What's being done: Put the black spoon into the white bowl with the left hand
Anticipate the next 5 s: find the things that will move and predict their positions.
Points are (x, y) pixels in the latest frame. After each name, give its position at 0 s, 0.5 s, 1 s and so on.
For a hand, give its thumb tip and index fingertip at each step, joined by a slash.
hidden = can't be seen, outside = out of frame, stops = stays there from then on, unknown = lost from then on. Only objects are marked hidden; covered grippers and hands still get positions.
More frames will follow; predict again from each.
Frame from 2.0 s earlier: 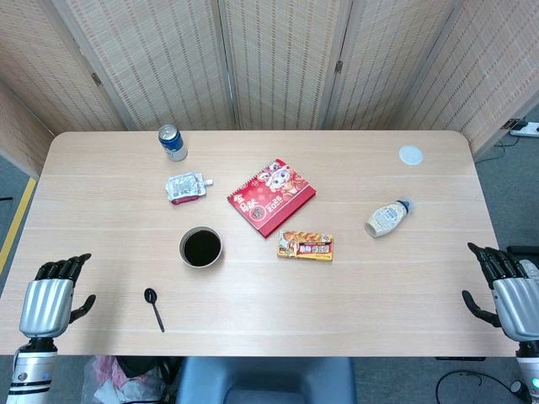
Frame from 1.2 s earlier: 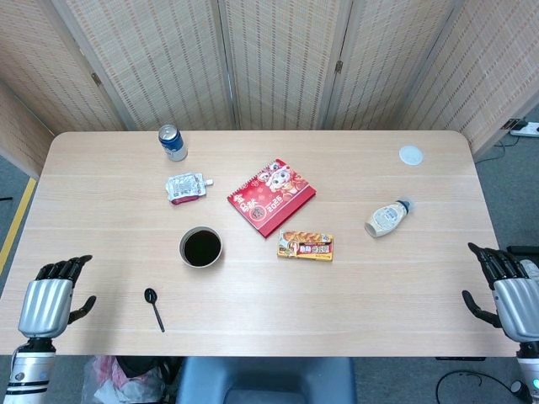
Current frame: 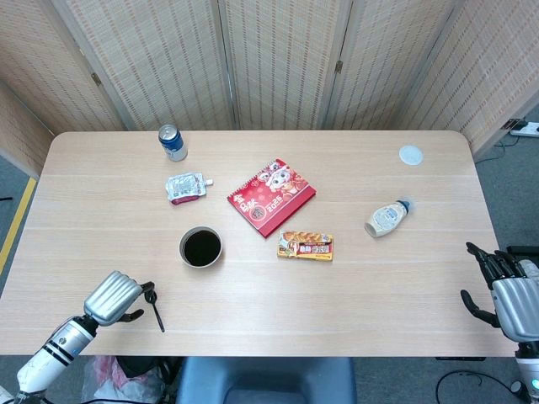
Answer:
left robot hand: (142, 311)/(153, 289) (152, 323)/(161, 309) (142, 315)/(157, 292) (136, 315)/(152, 289) (133, 315)/(150, 288) (125, 323)/(140, 297) (146, 321)/(154, 305) (161, 331)/(168, 321) (157, 332)/(166, 322) stops

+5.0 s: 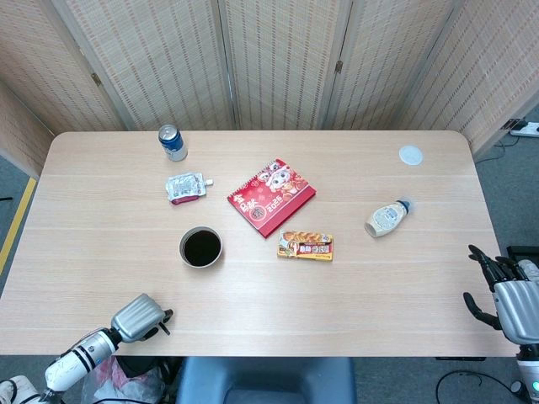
black spoon: (153, 316) (153, 316) (151, 318) (149, 310) (147, 284) (165, 258) (193, 247) (197, 244) (194, 251) (202, 248) (192, 246)
left robot hand: (157, 329)/(164, 322) (158, 328)/(163, 322) (160, 325)/(162, 322) (159, 316)/(160, 312) (162, 288)/(160, 284) (179, 260)/(177, 255) (207, 248)/(205, 243) (211, 244)/(208, 240) (208, 252)/(206, 247) (214, 248)/(212, 244) (205, 246)/(203, 242)
right robot hand: (466, 293)/(470, 246) (465, 293)/(469, 246) (465, 293)/(469, 246) (466, 293)/(470, 245) (466, 293)/(471, 246) (469, 293)/(474, 245) (473, 294)/(479, 246) (475, 294)/(482, 246) stops

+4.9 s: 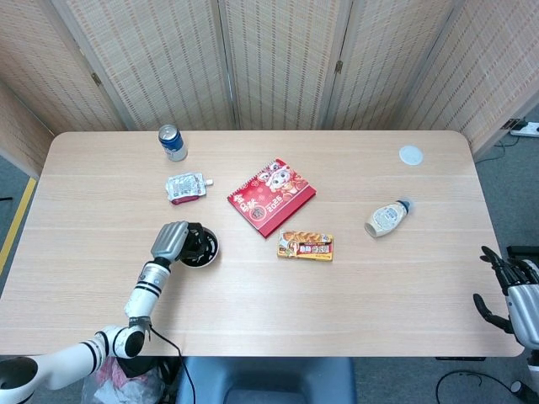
black spoon: (190, 246) (201, 245) (200, 245) (203, 249) (201, 243) (196, 246) (205, 245) (195, 245) (203, 250) (200, 243) (191, 245)
left robot hand: (203, 247)/(201, 242) (214, 245)/(212, 241) (213, 245)/(211, 241) (216, 249)/(213, 245) (213, 243)/(211, 238) (208, 246)/(206, 242) (218, 245)/(216, 241) (208, 246)/(206, 241) (215, 250)/(213, 246) (213, 242)/(210, 238) (205, 247)/(203, 242)

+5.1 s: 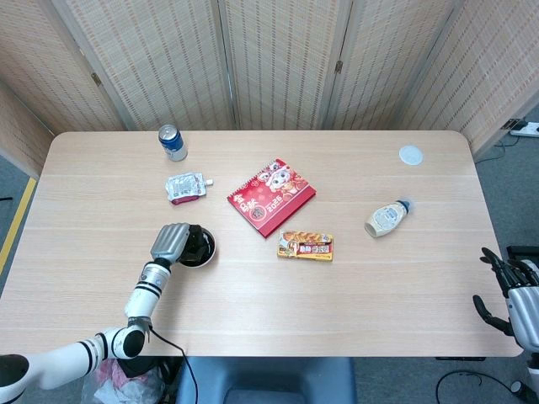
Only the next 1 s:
black spoon: (190, 247) (205, 249) (205, 250)
left robot hand: (204, 248)/(201, 244) (190, 247)/(184, 200) (133, 253)/(128, 215)

